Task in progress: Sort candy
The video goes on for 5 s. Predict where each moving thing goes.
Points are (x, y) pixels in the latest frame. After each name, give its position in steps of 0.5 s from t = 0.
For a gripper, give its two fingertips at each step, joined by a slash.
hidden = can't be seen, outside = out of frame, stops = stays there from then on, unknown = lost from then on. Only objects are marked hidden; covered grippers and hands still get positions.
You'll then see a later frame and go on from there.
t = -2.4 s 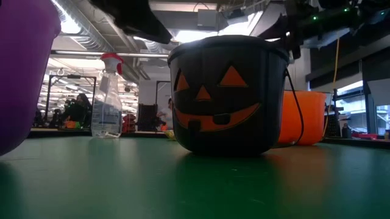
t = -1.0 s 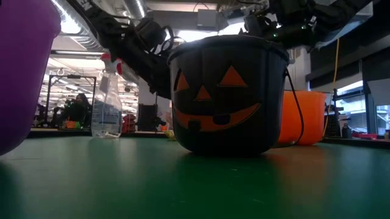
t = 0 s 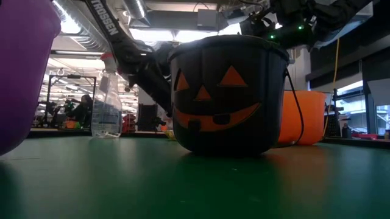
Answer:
robot's left gripper: (199, 125)/(203, 127) (203, 137)/(207, 140) (207, 121)/(208, 121) (206, 76)/(206, 76) (213, 59)/(213, 59) (219, 49)/(219, 49) (217, 52)/(217, 52) (210, 49)/(213, 46) (201, 46)/(204, 43) (197, 61)/(201, 57) (196, 63)/(200, 59)
robot's right gripper: (217, 53)/(223, 60) (218, 55)/(224, 61) (218, 55)/(224, 61) (218, 56)/(221, 62) (218, 65)/(218, 71) (218, 58)/(216, 63) (217, 59)/(217, 59) (220, 61)/(220, 62) (259, 56)/(259, 56) (296, 76)/(296, 76) (294, 75)/(297, 75)

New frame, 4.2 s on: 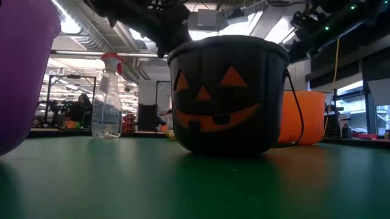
yellow candy packet: (177, 135) (177, 135) (177, 135) (177, 135) (177, 135) (177, 135) (178, 134) (179, 132) (140, 136) (101, 140) (62, 144)
robot's left gripper: (199, 55)/(202, 52) (196, 62)/(200, 58) (189, 72)/(193, 69) (167, 92)/(172, 90) (171, 103)/(177, 103) (171, 128)/(180, 128) (170, 131)/(175, 132) (175, 128)/(175, 128) (157, 57)/(157, 57) outside (98, 70)/(95, 59)
robot's right gripper: (277, 60)/(277, 60) (296, 76)/(297, 76) (279, 60)/(282, 63) (262, 54)/(264, 58) (244, 56)/(246, 60) (244, 57)/(245, 60) (244, 57)/(246, 61) (245, 59)/(246, 63) (247, 61)/(248, 65) (245, 59)/(246, 63) (242, 48)/(242, 53)

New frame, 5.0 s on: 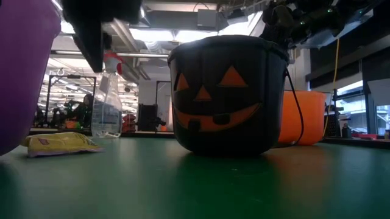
yellow candy packet: (62, 144) (62, 144) (62, 144) (62, 144) (62, 144) (62, 144) (61, 144) (74, 141) (106, 134) (112, 70) hidden
robot's left gripper: (98, 70)/(95, 59) (94, 115)/(95, 105) (86, 122)/(84, 115) (77, 107)/(77, 99) (75, 128)/(77, 120) (70, 128)/(72, 118) (69, 151)/(69, 146) (78, 151)/(77, 150) (110, 136)/(110, 136) (120, 75)/(120, 75) outside
robot's right gripper: (242, 48)/(242, 53) (244, 51)/(244, 56) (245, 53)/(245, 57) (245, 53)/(245, 57) (244, 55)/(244, 59) (244, 55)/(244, 59) (245, 55)/(244, 59) (244, 55)/(244, 59) (245, 55)/(244, 59) (246, 59)/(246, 62) (246, 59)/(246, 62)

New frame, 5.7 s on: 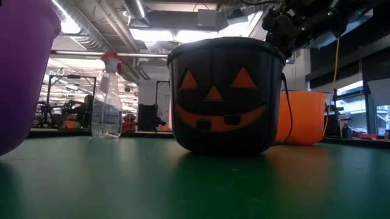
robot's left gripper: outside outside outside outside (125, 2)/(125, 2) (118, 24)/(118, 23) (106, 36)/(105, 36) (104, 34)/(104, 34) (105, 37)/(105, 37) stops
robot's right gripper: (246, 58)/(246, 62) (250, 41)/(249, 46) (260, 26)/(259, 31) (281, 21)/(279, 26) (293, 28)/(290, 31) (291, 48)/(291, 48) (294, 58)/(294, 58) (306, 61)/(306, 61) (307, 67)/(307, 67) stops

